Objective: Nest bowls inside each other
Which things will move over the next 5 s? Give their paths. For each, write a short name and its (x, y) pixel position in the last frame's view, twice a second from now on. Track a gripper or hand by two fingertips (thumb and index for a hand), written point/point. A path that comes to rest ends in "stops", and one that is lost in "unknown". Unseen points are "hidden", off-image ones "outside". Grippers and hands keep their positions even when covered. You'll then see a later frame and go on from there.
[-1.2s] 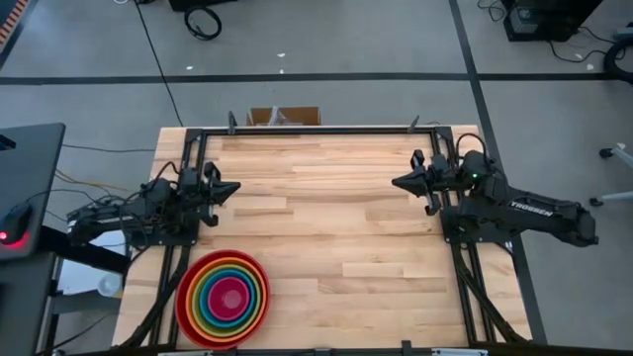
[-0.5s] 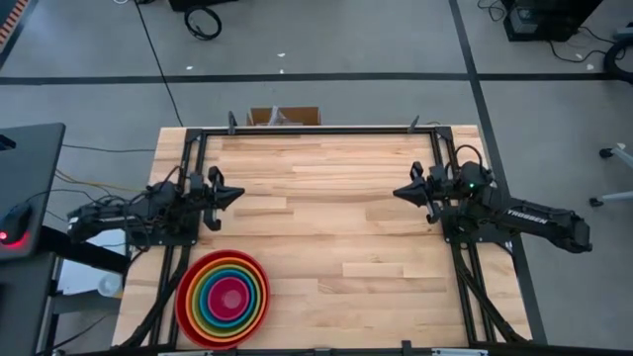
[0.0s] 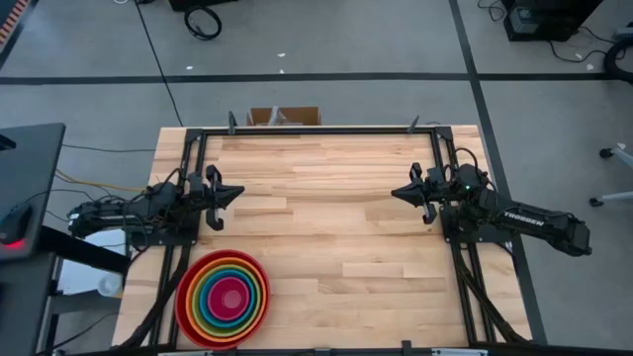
robot's left gripper: (244, 189)/(244, 189) (243, 189)/(243, 189) (243, 189)/(243, 189) (244, 189)/(244, 189) (244, 189)/(244, 189) (244, 190)/(244, 190) (247, 194)/(247, 194) (252, 201)/(252, 201) (251, 196)/(251, 196) (251, 199)/(251, 199) (253, 201)/(253, 201)
robot's right gripper: (392, 194)/(392, 194) (396, 189)/(396, 189) (398, 191)/(398, 191) (404, 191)/(404, 191) (403, 194)/(403, 194) (404, 194)/(404, 194) (398, 203)/(398, 203) (396, 214)/(396, 214) (395, 209)/(395, 208) stops

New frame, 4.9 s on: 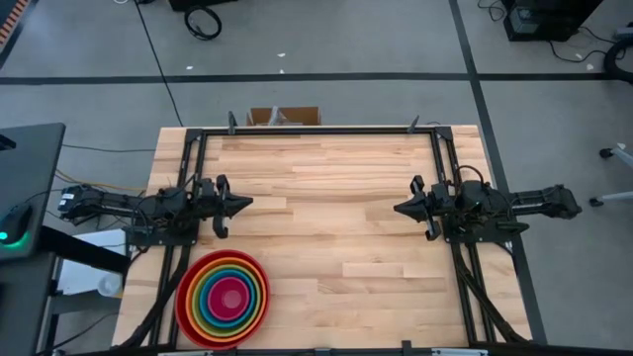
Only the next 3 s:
human hand: outside outside (0, 233)/(5, 221) (0, 236)/(9, 227) (0, 220)/(10, 207) stops

